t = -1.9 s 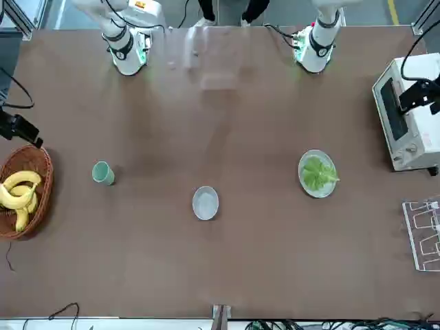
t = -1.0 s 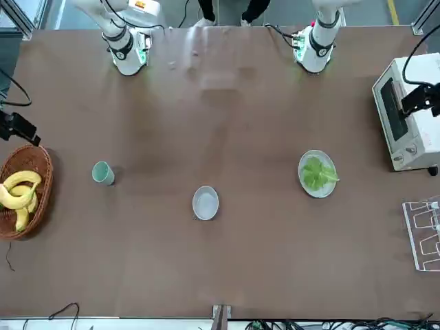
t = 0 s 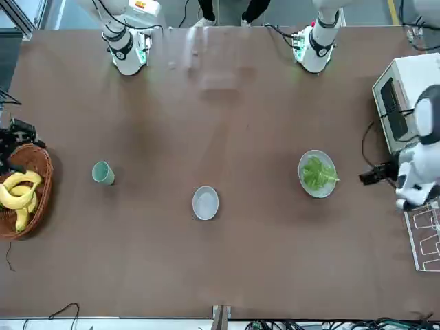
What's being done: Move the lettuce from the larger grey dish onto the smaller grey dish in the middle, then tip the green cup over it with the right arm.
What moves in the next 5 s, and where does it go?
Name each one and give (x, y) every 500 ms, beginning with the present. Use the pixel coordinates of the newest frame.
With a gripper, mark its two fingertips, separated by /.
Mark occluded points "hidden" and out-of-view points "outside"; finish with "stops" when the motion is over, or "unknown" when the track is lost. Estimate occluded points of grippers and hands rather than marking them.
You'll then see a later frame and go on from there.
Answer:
lettuce leaf: (318, 174) (318, 174) (318, 174) (318, 174) (318, 174) (318, 174) (318, 174) (322, 174) (315, 177) (278, 175) (241, 172)
left gripper: (45, 146)/(25, 171) (55, 155)/(40, 182) (64, 163)/(56, 192) (72, 166)/(65, 194) (78, 171)/(71, 197) (85, 177)/(77, 202) (92, 179)/(84, 203) (93, 179)/(86, 204) (97, 175)/(91, 200) (102, 171)/(98, 196) (107, 167)/(105, 192)
right gripper: (360, 177)/(364, 184) (346, 178)/(351, 185) (333, 179)/(338, 187) (324, 183)/(329, 190) (319, 184)/(324, 191) (317, 183)/(321, 189) (321, 179)/(324, 184) (328, 180)/(331, 185) (325, 184)/(328, 190) (286, 180)/(290, 186) (247, 177)/(251, 182)

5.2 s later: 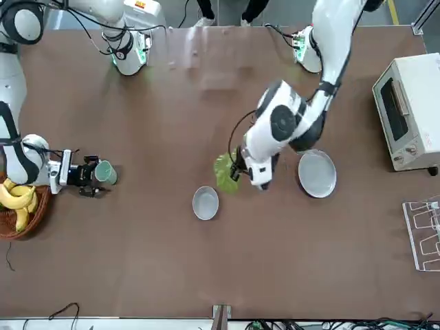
lettuce leaf: (226, 171) (217, 190) (209, 204) (204, 199) (209, 206) stops
green cup: (105, 173) (108, 177) (111, 183) (117, 192) (122, 200) (126, 203) (135, 206) (152, 207) (169, 204) (178, 201) (182, 198)
left gripper: (109, 166)/(107, 190) (113, 170)/(111, 191) (117, 175)/(114, 193) (122, 184)/(120, 203) (126, 192)/(124, 211) (131, 195)/(128, 215) (140, 198)/(137, 218) (156, 199)/(153, 219) (172, 196)/(168, 215) (181, 191)/(176, 210) (187, 188)/(181, 206)
right gripper: (232, 175)/(235, 180) (223, 190)/(226, 195) (214, 200)/(218, 205) (208, 195)/(211, 199) (212, 201)/(216, 206) (207, 205)/(212, 209) (218, 210)/(225, 215) (254, 216)/(262, 223) (303, 203)/(311, 211) (334, 177)/(341, 185) (352, 150)/(356, 158)

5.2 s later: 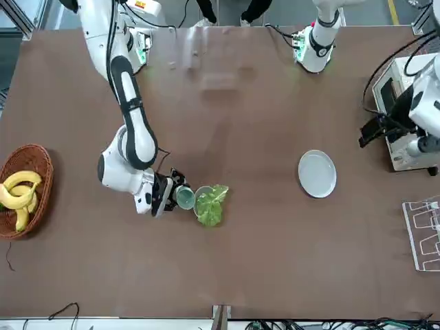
green cup: (184, 197) (187, 197) (189, 195) (193, 192) (195, 190) (195, 188) (196, 187) (196, 186) (196, 185) (197, 182) (197, 179)
left gripper: (189, 186)/(183, 205) (192, 185)/(185, 202) (195, 183)/(187, 198) (199, 180)/(191, 193) (201, 178)/(193, 190) (202, 178)/(193, 188) (202, 178)/(194, 186) (203, 178)/(194, 185) (203, 178)/(195, 184) (204, 177)/(195, 182) (205, 176)/(196, 179)
right gripper: (360, 140)/(362, 147) (368, 132)/(370, 139) (373, 127)/(375, 134) (370, 127)/(372, 134) stops

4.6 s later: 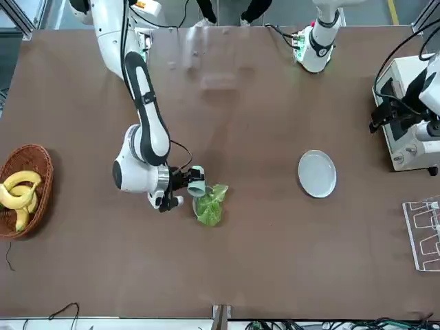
green cup: (197, 181) (197, 179) (197, 177) (198, 177) (198, 178) (192, 186) (171, 198) (130, 203) (112, 203) (107, 197) (100, 184)
left gripper: (204, 177)/(195, 181) (205, 176)/(196, 178) (206, 177)/(197, 176) (206, 179)/(197, 174) (205, 180)/(196, 174) (198, 179)/(190, 188) (175, 188)/(168, 206) (133, 193)/(128, 213) (116, 193)/(112, 214) (110, 188)/(108, 209) (104, 176)/(102, 195)

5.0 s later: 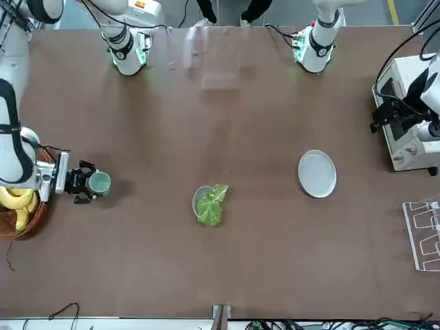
left gripper: (104, 176)/(102, 195) (107, 174)/(105, 193) (109, 173)/(107, 192) (108, 171)/(104, 195) (98, 171)/(96, 197) (80, 183)/(74, 211) (76, 201)/(62, 227) (79, 211)/(60, 226) (76, 205)/(65, 211) (69, 192)/(67, 198) (65, 186)/(63, 192)
right gripper: (371, 125)/(373, 133) (371, 125)/(373, 133) (371, 125)/(373, 133) (371, 125)/(373, 133) (371, 126)/(373, 133) (372, 126)/(374, 133) (374, 126)/(376, 133) (375, 126)/(378, 133) (379, 126)/(382, 133) stops

